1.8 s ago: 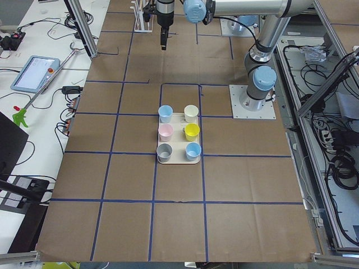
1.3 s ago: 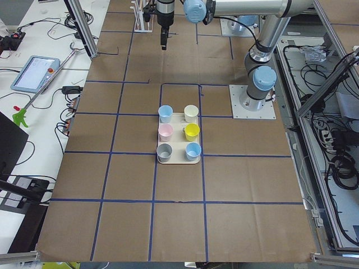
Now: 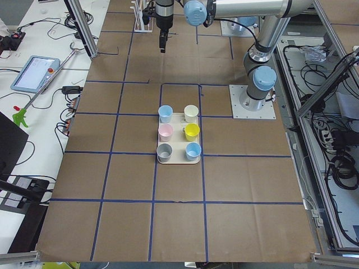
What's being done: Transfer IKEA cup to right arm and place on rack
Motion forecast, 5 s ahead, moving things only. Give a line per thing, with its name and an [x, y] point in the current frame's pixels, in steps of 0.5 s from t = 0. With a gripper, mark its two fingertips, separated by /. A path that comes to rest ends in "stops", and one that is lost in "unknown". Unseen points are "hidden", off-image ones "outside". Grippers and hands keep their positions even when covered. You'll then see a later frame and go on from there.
light blue cup: [165, 114] [165, 114] [165, 114] [165, 114] [165, 114] [165, 114] [165, 113] [163, 107] [160, 101] [153, 89] [136, 59]
robot's left gripper: [162, 60]/[164, 48] [164, 86]/[165, 73] [164, 100]/[165, 86] [163, 108]/[163, 95] [164, 113]/[164, 100] [166, 115]/[166, 102] [166, 114]/[166, 105] [164, 108]/[164, 108] [160, 95]/[160, 95] [151, 80]/[151, 79] [137, 55]/[137, 55]
robot's right gripper: outside outside outside outside outside outside outside/[158, 1] outside/[163, 6] stops

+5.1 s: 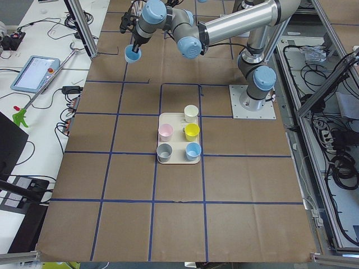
light blue cup: [132, 54] [135, 33] [139, 29] [143, 26] [147, 23] [149, 22] stops
robot's left gripper: [135, 50]/[135, 50] [138, 29]/[138, 29] [147, 25]/[147, 24] [151, 24]/[152, 24] [154, 21]/[154, 21] [156, 21]/[157, 20] stops
robot's right gripper: outside/[162, 8] outside/[162, 9] outside/[162, 11] outside/[162, 13] [155, 2]/[163, 15] [150, 4]/[158, 17] [148, 10]/[157, 23] [148, 13]/[157, 25] [146, 15]/[156, 27] stops

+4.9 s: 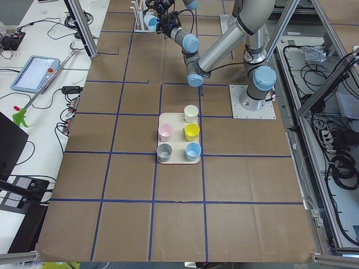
light blue cup: [150, 22] [150, 22] [150, 22] [150, 22] [150, 21] [150, 21] [150, 19] [140, 9] hidden hidden hidden
robot's left gripper: [158, 20]/[158, 20] [158, 20]/[158, 20] [158, 20]/[158, 20] [157, 20]/[158, 20] [155, 21]/[159, 18] [152, 24]/[163, 17] [147, 33]/[159, 24] [134, 46]/[144, 33] [120, 58]/[125, 43] [133, 55]/[135, 43] [153, 52]/[154, 40]
robot's right gripper: [144, 15]/[154, 27] [145, 18]/[154, 29] [145, 19]/[153, 29] [145, 19]/[152, 28] [145, 19]/[151, 27] [145, 18]/[151, 27] [143, 17]/[150, 26] [134, 5]/[140, 13] outside/[133, 1] outside outside

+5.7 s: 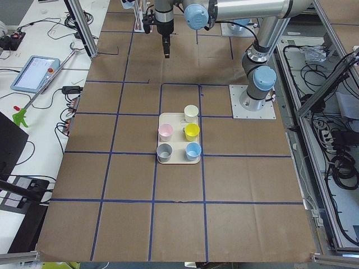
light blue cup: [127, 2] [129, 5] [131, 9] [133, 12] stops
cream cup: [191, 113] [191, 113] [191, 113] [191, 113] [191, 113] [191, 113] [191, 113] [186, 110] [180, 106] [172, 98] [157, 76]
robot's left gripper: [168, 58]/[167, 46] [186, 77]/[185, 65] [197, 94]/[195, 80] [194, 102]/[192, 88] [193, 111]/[191, 98] [194, 115]/[192, 103] [192, 112]/[191, 103] [190, 109]/[190, 109] [185, 107]/[185, 106] [166, 85]/[166, 85] [143, 67]/[144, 66]
robot's right gripper: [123, 2]/outside [126, 5]/outside [127, 5]/[127, 0] [127, 5]/outside outside outside outside outside outside/[144, 4] outside/[147, 10] outside/[148, 11]

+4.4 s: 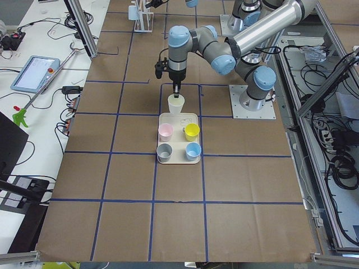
cream cup: [176, 104] [160, 82] [145, 59] [129, 37] [135, 30] [144, 24] [147, 23] stops
robot's left gripper: [172, 91]/[172, 91] [148, 71]/[148, 71] [133, 49]/[133, 48] [132, 29]/[133, 28] [139, 22]/[139, 22] [151, 22]/[151, 22] [156, 21]/[157, 20] stops
robot's right gripper: outside/[147, 9] outside/[148, 11] outside/[148, 12] [142, 0]/[149, 14] [143, 5]/[152, 19] [143, 6]/[151, 20] [144, 10]/[152, 23] [145, 11]/[153, 25] [144, 14]/[152, 27] [141, 14]/[150, 27] [141, 15]/[150, 28]

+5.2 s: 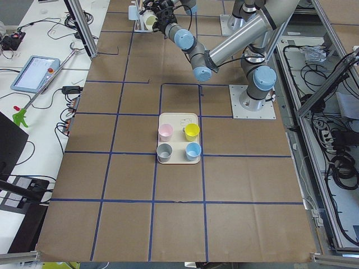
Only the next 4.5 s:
cream cup: [150, 21] [150, 21] [150, 20] [149, 19] [147, 15] [145, 12] hidden hidden hidden hidden
robot's left gripper: [157, 20]/[157, 20] [157, 19]/[157, 19] [157, 19]/[157, 19] [153, 22]/[162, 17] [148, 27]/[161, 19] [141, 38]/[153, 29] [135, 63]/[143, 51] [140, 73]/[143, 61] [152, 63]/[153, 52] [164, 57]/[164, 47]
robot's right gripper: [141, 16]/[150, 28] [141, 19]/[147, 27] [141, 19]/[147, 27] [141, 19]/[147, 26] [141, 18]/[147, 26] [136, 12]/[142, 21] outside/[134, 6] outside outside outside

